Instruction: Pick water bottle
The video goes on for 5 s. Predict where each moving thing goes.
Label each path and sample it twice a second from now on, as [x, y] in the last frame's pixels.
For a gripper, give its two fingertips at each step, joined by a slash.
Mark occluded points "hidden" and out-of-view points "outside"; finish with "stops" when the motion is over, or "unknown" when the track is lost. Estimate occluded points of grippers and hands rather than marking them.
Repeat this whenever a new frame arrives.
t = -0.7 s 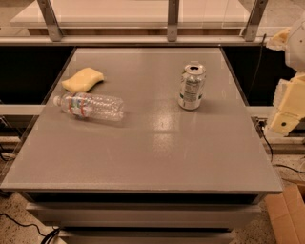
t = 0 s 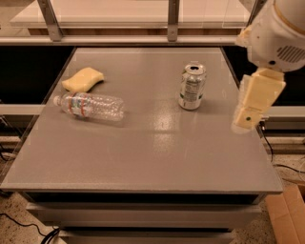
clear plastic water bottle: [91, 106] [91, 106] [91, 106] [91, 106] [91, 106] [91, 106] [91, 106] [91, 106] [91, 106] [90, 105] [89, 98]
robot gripper: [239, 131]/[243, 100] [195, 126]/[195, 97] [156, 122]/[154, 94] [125, 120]/[123, 92] [103, 122]/[102, 92] [101, 122]/[100, 92] [98, 123]/[98, 92] [97, 125]/[97, 92] [96, 126]/[97, 93] [96, 123]/[97, 95] [95, 112]/[96, 93]

